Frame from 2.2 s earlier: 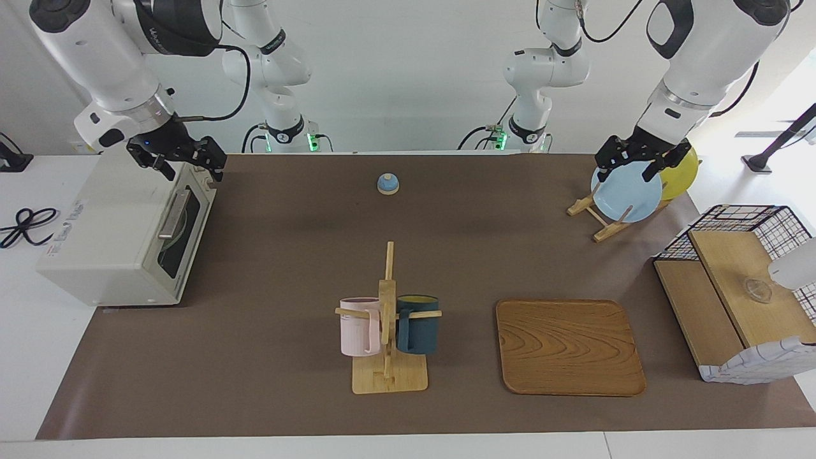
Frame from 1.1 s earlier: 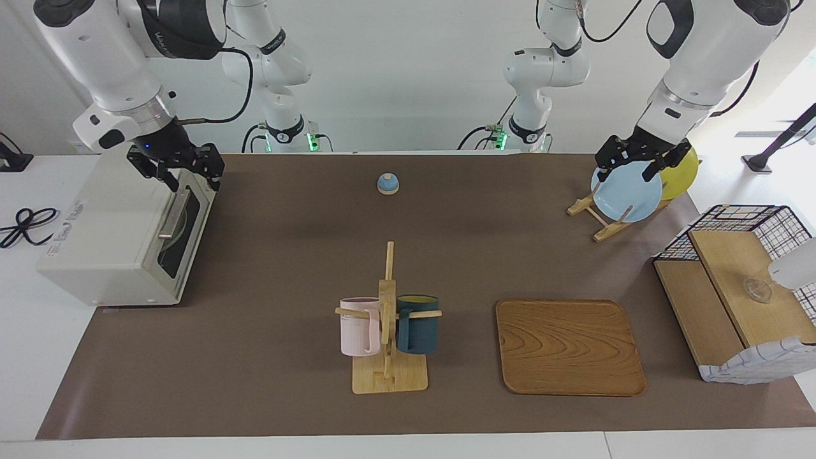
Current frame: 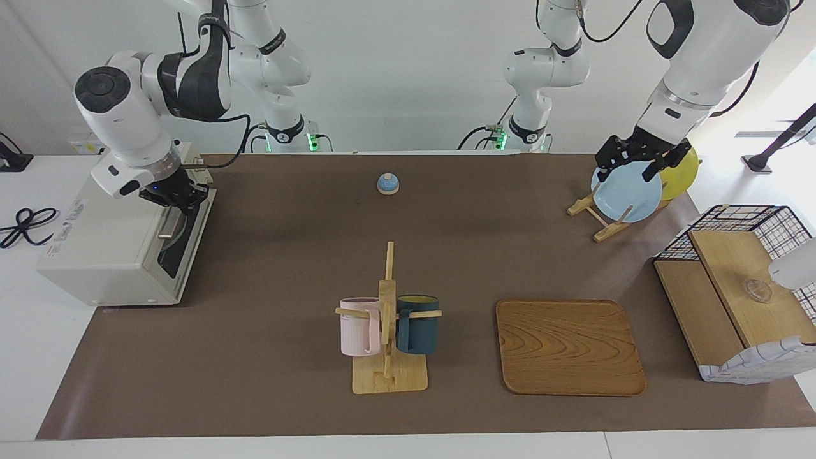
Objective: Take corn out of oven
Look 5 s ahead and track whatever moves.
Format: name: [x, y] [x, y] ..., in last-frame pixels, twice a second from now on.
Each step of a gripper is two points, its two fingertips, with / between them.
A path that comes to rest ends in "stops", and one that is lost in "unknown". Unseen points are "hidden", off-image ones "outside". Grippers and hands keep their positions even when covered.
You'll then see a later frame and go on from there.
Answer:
oven door with glass window: [180, 233] [180, 233] [180, 233] [180, 233] [186, 232] [195, 233] [208, 237] [221, 246] stops
light green plate: hidden hidden hidden hidden hidden [159, 228] [168, 228] [176, 228] stops
yellow corn cob: hidden hidden hidden hidden hidden [157, 224] [165, 224] [176, 225] stops
robot's right gripper: [187, 212]/[188, 212] [173, 211]/[174, 211] [173, 214]/[173, 214] [175, 213]/[175, 213] [185, 215]/[186, 215] [208, 221]/[209, 221] [238, 236]/[238, 236] [254, 251]/[255, 251] [259, 259]/[260, 259] [257, 258]/[257, 258] [253, 256]/[253, 256]

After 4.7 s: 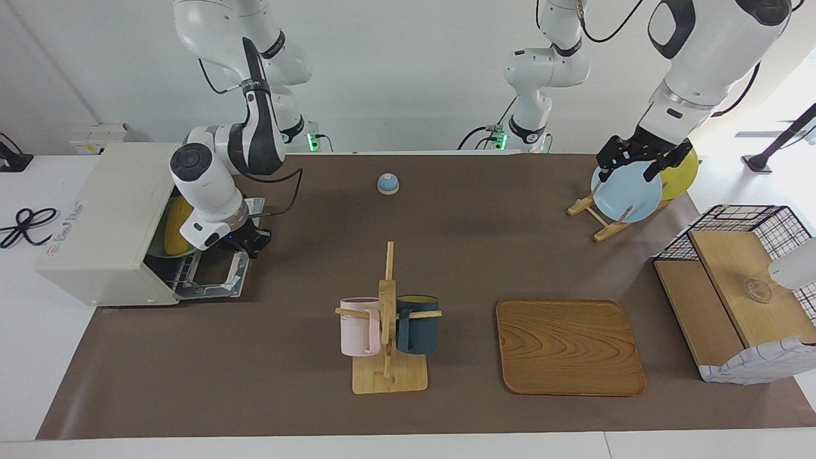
light green plate: [179, 228] [179, 228] [179, 228] [182, 228] [184, 228] [185, 228] [185, 228] [183, 228] [192, 229] [243, 234] [333, 235]
yellow corn cob: [179, 226] [179, 226] [182, 226] [184, 226] [184, 226] [184, 226] [184, 226] [182, 226] [188, 227] [236, 231] [327, 234]
robot's right gripper: [253, 256]/[253, 256] [254, 257]/[255, 257] [263, 256]/[263, 256] [278, 248]/[279, 248] [214, 228]/[237, 228] [217, 226]/[242, 227] [211, 223]/[234, 224] [212, 224]/[227, 224] [224, 224]/[226, 224] [275, 217]/[277, 217] [370, 227]/[371, 227]

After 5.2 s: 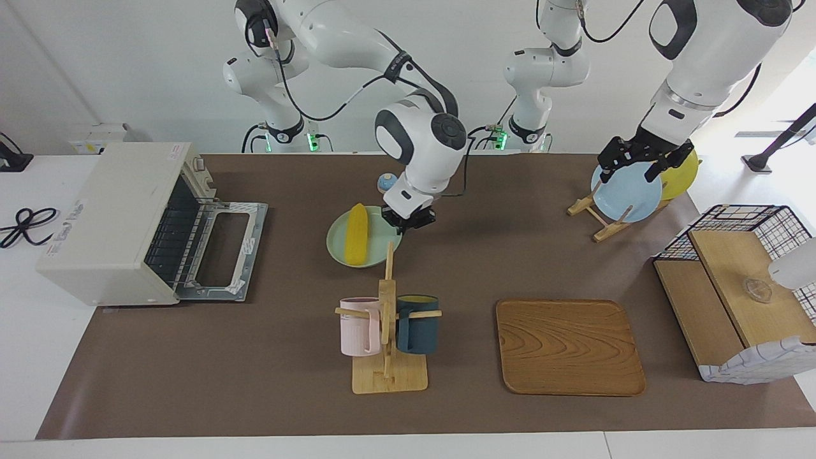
oven door with glass window: [226, 250] [226, 250] [226, 250] [226, 250] [226, 250] [226, 250] [222, 246] [202, 237] [183, 232] stops
light green plate: [363, 236] [399, 243] [400, 249] stops
yellow corn cob: [357, 235] [393, 242] [402, 247] [401, 247] [402, 247] [402, 247] [402, 247] [402, 248] [414, 251] [438, 255] [474, 268]
robot's left gripper: [607, 180]/[648, 178] [611, 183]/[653, 181] [611, 187]/[652, 185] [606, 189]/[647, 187] [549, 199]/[590, 201] [456, 213]/[494, 215] [405, 242]/[440, 245] [391, 262]/[424, 265] [387, 261]/[418, 264] [399, 264]/[418, 265] [468, 283]/[490, 280]
robot's right gripper: [398, 233]/[399, 233] [433, 240]/[434, 240] [434, 243]/[449, 244] [388, 241]/[404, 242] [312, 235]/[320, 237] [270, 229]/[277, 231] [264, 227]/[272, 228] [229, 200]/[238, 201] [188, 188]/[198, 189] [185, 187]/[200, 188] [174, 182]/[204, 182]

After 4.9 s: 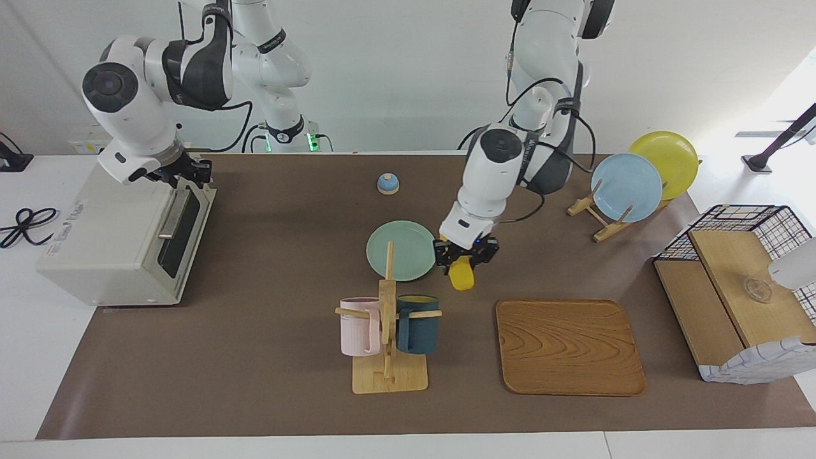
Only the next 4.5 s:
yellow corn cob: [456, 259] [540, 302] [573, 336] [572, 345] stops
robot's left gripper: [447, 275]/[468, 274] [534, 321]/[556, 318] [566, 358]/[588, 356] [564, 368]/[586, 367] [569, 356]/[607, 354] [599, 273]/[641, 270] [643, 179]/[686, 173] [640, 128]/[682, 123] [626, 159]/[666, 154] [627, 161]/[668, 156]
robot's right gripper: [176, 185]/[199, 185] [171, 180]/[217, 177] [184, 185]/[230, 184] [186, 175]/[232, 175] stops

